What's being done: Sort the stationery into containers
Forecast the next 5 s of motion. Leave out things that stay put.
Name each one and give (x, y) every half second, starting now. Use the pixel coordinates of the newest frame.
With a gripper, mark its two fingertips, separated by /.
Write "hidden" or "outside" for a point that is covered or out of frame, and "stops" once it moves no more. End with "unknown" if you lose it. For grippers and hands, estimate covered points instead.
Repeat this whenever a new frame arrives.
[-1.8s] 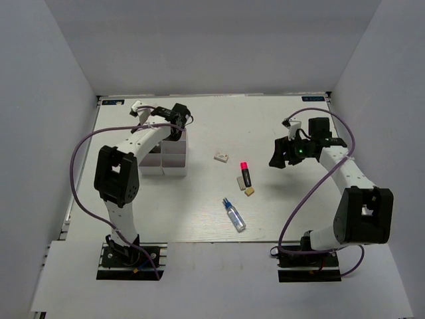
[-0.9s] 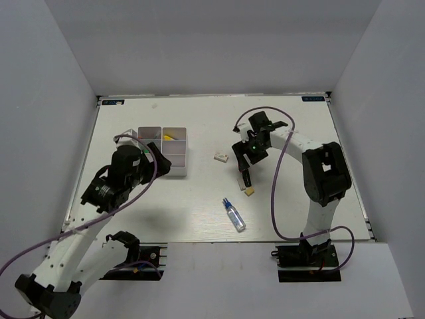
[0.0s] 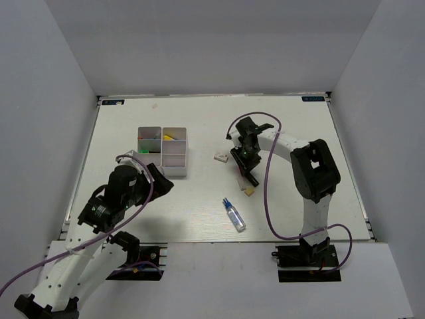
pink-capped black highlighter: (249, 176) (208, 146) (161, 131) (147, 140) (148, 145) (150, 150) (150, 150) (150, 150) (150, 150) (150, 150) hidden
clear bottle with blue cap: (234, 215) (234, 215) (234, 215) (234, 215) (234, 215) (234, 215) (234, 215) (234, 215) (234, 215) (235, 214) (210, 163)
robot's left gripper: (153, 192)/(171, 184) (146, 209)/(165, 196) (139, 215)/(157, 200) (138, 216)/(157, 201) (139, 216)/(157, 201) (148, 204)/(164, 192) (186, 189)/(197, 184) (223, 205)/(241, 200) (225, 211)/(237, 207) (229, 212)/(237, 210) (210, 156)/(218, 153)
robot's right gripper: (242, 174)/(247, 171) (208, 123)/(210, 118) (150, 135)/(150, 129) (141, 137)/(141, 132) (142, 141)/(143, 135) (146, 136)/(147, 129) (232, 105)/(240, 99) (270, 159)/(281, 155) (273, 161)/(283, 158) (273, 165)/(284, 162) (276, 169)/(276, 169)

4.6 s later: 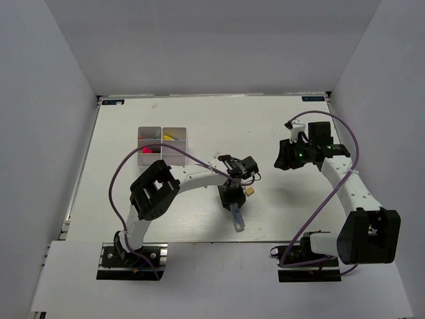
clear bottle with blue cap: (236, 214) (203, 148) (176, 136) (174, 140) (175, 144) (176, 147) stops
grey eraser: hidden (241, 183) (241, 183) (241, 183) (241, 183) (241, 183) (241, 183) (241, 183) hidden (215, 165) (178, 161)
robot's left gripper: (229, 208)/(238, 206) (198, 146)/(205, 142) (165, 126)/(172, 121) (159, 133)/(165, 129) (159, 138)/(165, 133) (163, 141)/(169, 136) (161, 143)/(174, 132) (155, 166)/(177, 157) (156, 171)/(177, 166) (161, 132)/(183, 131) (169, 120)/(189, 123)
robot's right gripper: (275, 165)/(282, 163) (276, 169)/(276, 169) (275, 171)/(275, 171) (275, 173)/(275, 173) (275, 171)/(275, 171) (275, 171)/(275, 171) (270, 174)/(277, 170) (241, 178)/(250, 171) (238, 186)/(241, 183) (212, 164)/(213, 162) (164, 163)/(164, 161)

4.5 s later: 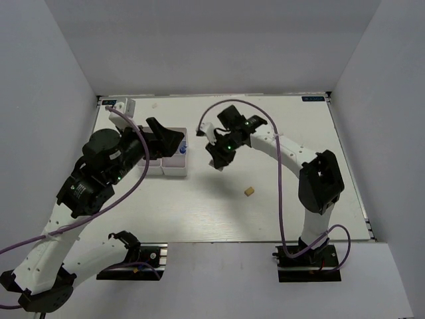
grey eraser: (216, 165) (180, 161) (143, 157) hidden hidden hidden hidden hidden hidden hidden hidden
small tan eraser: (249, 191) (249, 191) (249, 191) (249, 191) (249, 191) (249, 191) (249, 191) (249, 191) (249, 191) hidden (214, 161)
robot's left gripper: (161, 134)/(182, 133) (169, 120)/(189, 123) (167, 122)/(186, 126) (168, 125)/(186, 129) (169, 126)/(187, 129) (173, 129)/(191, 132) (183, 147)/(194, 147) (183, 150)/(198, 149) (178, 153)/(193, 153) (177, 156)/(192, 155) (182, 150)/(195, 151)
robot's right gripper: (215, 167)/(216, 165) (166, 162)/(166, 159) (143, 161)/(144, 159) (147, 157)/(147, 154) (150, 164)/(152, 157) (162, 142)/(163, 138) (236, 160)/(241, 153) (261, 205)/(260, 189) (252, 196)/(248, 182) (250, 196)/(247, 189) (214, 164)/(213, 161)

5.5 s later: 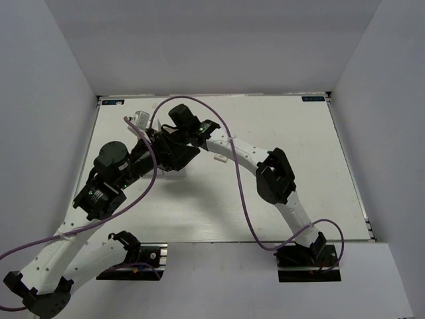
white labelled eraser: (221, 158) hidden hidden hidden (221, 158) (221, 158) (222, 156) hidden (203, 159) hidden hidden
robot's left gripper: (186, 146)/(199, 148) (184, 146)/(197, 148) (184, 146)/(197, 148) (186, 146)/(195, 148) (192, 151)/(199, 152) (185, 173)/(202, 171) (181, 166)/(198, 165) (179, 164)/(196, 162) (181, 154)/(197, 153) (180, 146)/(195, 147) (177, 145)/(192, 146)
robot's right gripper: (154, 162)/(155, 159) (142, 162)/(142, 159) (148, 165)/(150, 157) (149, 156)/(150, 154) (202, 129)/(210, 119) (223, 154)/(230, 141) (219, 163)/(225, 151) (219, 162)/(221, 157) (208, 164)/(209, 159) (172, 167)/(172, 162) (168, 164)/(169, 158)

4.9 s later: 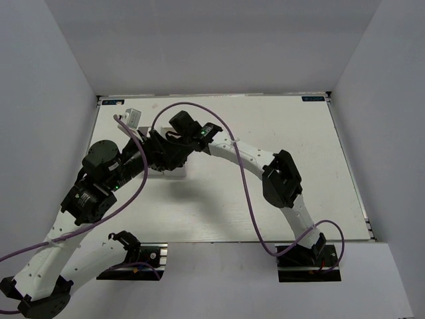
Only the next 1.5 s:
robot's right gripper: (168, 166)/(169, 160) (170, 161)/(172, 154) (171, 166)/(174, 154) (174, 151)/(177, 143)

